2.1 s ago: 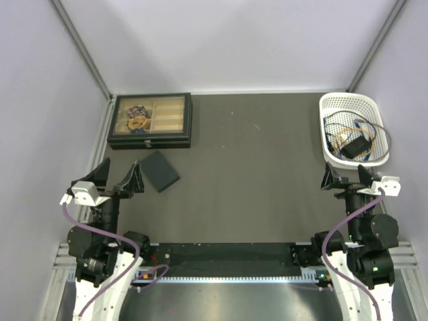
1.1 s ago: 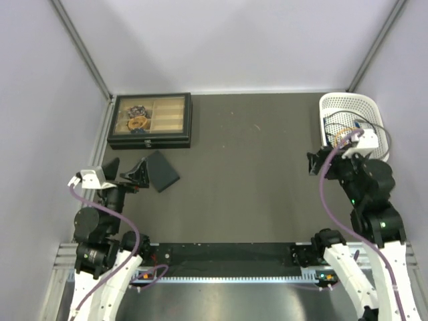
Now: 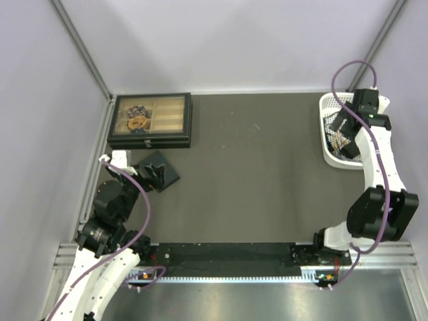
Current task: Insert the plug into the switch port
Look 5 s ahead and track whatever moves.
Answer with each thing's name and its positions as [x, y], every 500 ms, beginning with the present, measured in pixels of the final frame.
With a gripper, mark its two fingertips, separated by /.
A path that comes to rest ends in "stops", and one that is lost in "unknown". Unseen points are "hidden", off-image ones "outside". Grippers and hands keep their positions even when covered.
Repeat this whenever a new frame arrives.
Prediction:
black power adapter: [356, 147] [356, 147] [356, 147] [354, 145] [353, 145] [359, 133] [361, 90] [332, 51] [278, 37] [269, 71] [294, 140]
small black barrel plug: hidden hidden hidden hidden hidden hidden hidden hidden [330, 155] [301, 165] [252, 182]
robot's right gripper: [339, 131]/[362, 144] [355, 143]/[372, 160] [353, 140]/[366, 157] [352, 139]/[362, 149] [349, 144]/[358, 152] [360, 127]/[370, 137] [361, 84]/[375, 93] [325, 37]/[345, 39] [251, 26]/[267, 19] [248, 56]/[264, 52] [292, 144]/[306, 146]

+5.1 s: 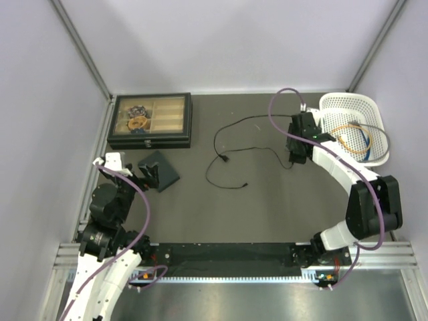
flat black network switch: [159, 171] [159, 171] [159, 171] [159, 171] [167, 171] [177, 171] [187, 174] [200, 179] [205, 182] [203, 183] [197, 182]
black power adapter: [298, 150] [302, 161] [305, 169] [305, 169] [305, 169] [305, 169] [305, 169] hidden hidden [305, 169] [305, 169]
small black barrel plug: [245, 185] [245, 185] [245, 185] [245, 185] [245, 185] [245, 185] [248, 185] [256, 186] [260, 186] [260, 186] hidden
robot's left gripper: [132, 163]/[157, 163] [136, 164]/[160, 162] [148, 173]/[169, 164] [144, 176]/[162, 163] [139, 168]/[154, 154] [148, 161]/[166, 150] [187, 169]/[207, 166] [191, 169]/[214, 169] [198, 179]/[219, 184] [178, 191]/[199, 195] [178, 175]/[203, 175]
robot's right gripper: [292, 147]/[306, 149] [295, 159]/[315, 165] [282, 150]/[305, 154] [277, 163]/[299, 165] [275, 165]/[297, 167] [274, 166]/[296, 168] [269, 169]/[289, 169] [263, 174]/[282, 173] [265, 173]/[284, 172] [260, 178]/[279, 177] [261, 181]/[277, 184]

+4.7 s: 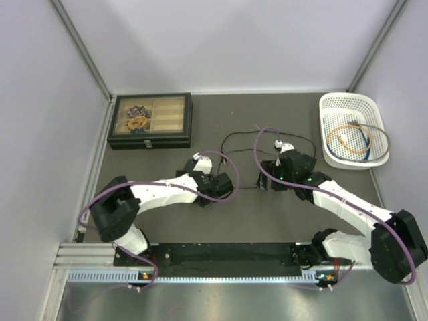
flat black network switch: [201, 183] [194, 182] stops
small black barrel plug: [260, 186] hidden hidden hidden hidden hidden hidden [257, 176] [237, 161] [228, 168] [223, 169]
robot's left gripper: [175, 190]/[197, 193] [168, 158]/[194, 157] [162, 155]/[188, 156] [160, 155]/[186, 156] [160, 155]/[186, 156] [160, 155]/[185, 156] [160, 156]/[186, 156] [159, 156]/[185, 157] [159, 157]/[184, 156] [170, 171]/[193, 169] [204, 167]/[217, 163]
robot's right gripper: [258, 183]/[277, 182] [259, 177]/[271, 182] [261, 187]/[267, 191] [258, 184]/[263, 188] [258, 182]/[262, 185] [256, 182]/[259, 185] [259, 183]/[261, 185] [264, 178]/[264, 178] [247, 158]/[247, 158] [229, 171]/[229, 171] [225, 171]/[225, 171]

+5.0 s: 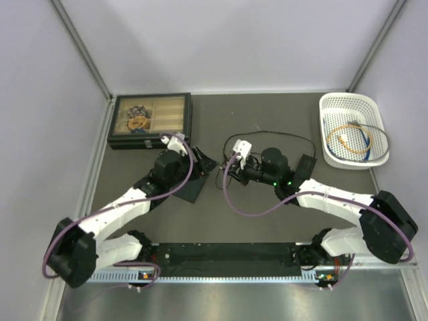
small black barrel plug: [223, 169] [223, 169] [223, 167] [223, 167] [223, 167] [223, 167] [223, 167] [222, 172] [219, 178] [214, 176] [215, 169]
robot's left gripper: [207, 167]/[218, 163] [220, 164]/[225, 161] [223, 165]/[225, 164] [224, 166]/[224, 166] [223, 166]/[223, 166] [223, 167]/[223, 167] [223, 167]/[223, 167] [199, 166]/[215, 162] [178, 169]/[199, 166] [178, 173]/[198, 171] [180, 175]/[199, 173]
robot's right gripper: [225, 171]/[225, 171] [225, 172]/[225, 172] [225, 169]/[225, 169] [224, 172]/[227, 167] [224, 173]/[228, 166] [225, 172]/[229, 165] [226, 171]/[226, 170] [226, 173]/[226, 173] [222, 179]/[222, 179] [218, 178]/[218, 178] [216, 173]/[216, 173]

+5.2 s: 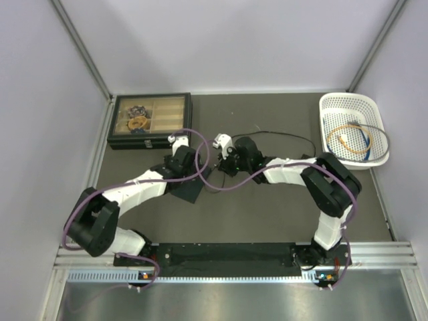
small black barrel plug: [216, 167] hidden [236, 116] [215, 144] [211, 160] [211, 166] [212, 172] stops
robot's right gripper: [220, 167]/[220, 167] [266, 83]/[266, 83] [234, 121]/[234, 121] [215, 148]/[215, 148] [214, 167]/[214, 167] [217, 179]/[217, 179] [216, 178]/[216, 178] stops

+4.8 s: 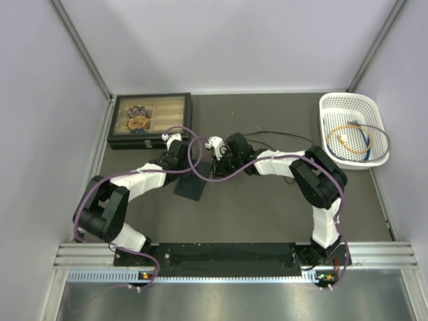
robot's left gripper: [182, 172]/[195, 169] [182, 172]/[195, 169] [182, 172]/[195, 169] [183, 172]/[195, 169] [184, 172]/[198, 169] [186, 167]/[200, 164] [188, 166]/[200, 164] [190, 166]/[200, 164] stops

